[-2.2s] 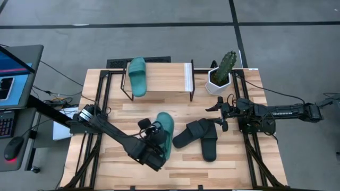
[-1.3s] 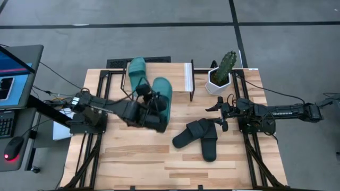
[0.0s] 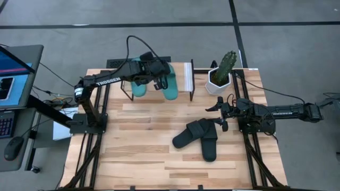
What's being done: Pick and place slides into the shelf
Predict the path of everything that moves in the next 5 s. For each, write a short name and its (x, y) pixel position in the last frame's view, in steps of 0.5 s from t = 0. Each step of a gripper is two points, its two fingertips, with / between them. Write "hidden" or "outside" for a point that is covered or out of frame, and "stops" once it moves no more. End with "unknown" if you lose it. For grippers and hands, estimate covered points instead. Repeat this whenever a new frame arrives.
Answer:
robot's left gripper: (158, 68)/(159, 69) (159, 72)/(160, 73) (178, 74)/(179, 76) (174, 63)/(176, 64) (175, 60)/(176, 60) (188, 64)/(189, 63) (182, 63)/(183, 62) (168, 68)/(170, 67) (166, 87)/(168, 87) (162, 94)/(164, 93) (165, 94)/(167, 94)

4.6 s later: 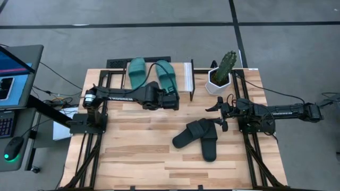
robot's left gripper: (162, 94)/(164, 93) (165, 94)/(167, 93) (167, 93)/(168, 92) (164, 82)/(165, 82) (160, 79)/(162, 78) (160, 80)/(160, 80) (160, 81)/(161, 80) (160, 80)/(161, 80) (159, 79)/(160, 78) stops

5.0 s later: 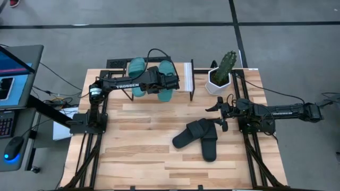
teal slide sandal: (166, 81) (165, 81) (162, 80) (162, 77) (161, 76) (161, 76) (161, 76) (161, 76) (160, 76) stops
robot's left gripper: (157, 78)/(158, 78) (156, 77)/(158, 77) (153, 77)/(153, 77) (152, 80)/(152, 80) (159, 78)/(159, 78) (171, 70)/(171, 70) (180, 73)/(180, 73) (178, 78)/(178, 78) (174, 81)/(174, 81) (170, 82)/(170, 82) (160, 84)/(160, 84)

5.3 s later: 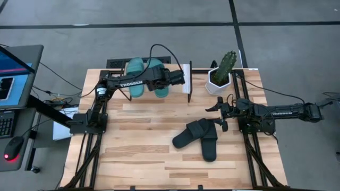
teal slide sandal: (158, 77) (157, 77) (156, 78) (150, 78) (146, 77) stops
teal slide sandal: (135, 77) (135, 77) (135, 77) (128, 77) stops
wooden shelf with black frame: (157, 80) (157, 80) (156, 80) (150, 81) stops
robot's left gripper: (166, 79)/(166, 79) (170, 79)/(170, 79) (167, 82)/(167, 82) (158, 84)/(158, 84) (153, 82)/(153, 82) (160, 73)/(160, 73) (152, 69)/(152, 69) (151, 68)/(151, 68) (165, 66)/(165, 66) (170, 85)/(170, 85) (175, 103)/(175, 103)

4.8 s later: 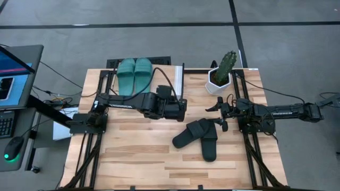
robot's left gripper: (172, 97)/(172, 97) (185, 99)/(185, 99) (178, 137)/(178, 137) (175, 129)/(175, 129) (148, 108)/(148, 108) (137, 106)/(137, 106) (136, 121)/(136, 121) (140, 118)/(140, 118) stops
robot's right gripper: (207, 119)/(206, 111) (207, 119)/(206, 111) (206, 118)/(206, 109) (210, 124)/(207, 115) (218, 131)/(213, 122) (224, 138)/(217, 129) (212, 127)/(209, 118) (208, 109)/(209, 101) (207, 108)/(209, 101) (207, 113)/(207, 108) (206, 118)/(207, 116)

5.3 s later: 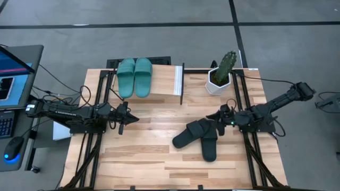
black slide sandal: (191, 133) (191, 133) (191, 133) (191, 133) (191, 133) (191, 134) (193, 136) (194, 138) (193, 136) (188, 122) (181, 100)
robot's right gripper: (205, 122)/(206, 117) (203, 131)/(203, 127) (198, 136)/(200, 132) (204, 126)/(207, 123) (206, 125)/(209, 122) (204, 127)/(208, 124) (202, 126)/(206, 124) (202, 125)/(202, 124) (196, 117)/(196, 117) (188, 106)/(188, 106) (181, 72)/(181, 72)

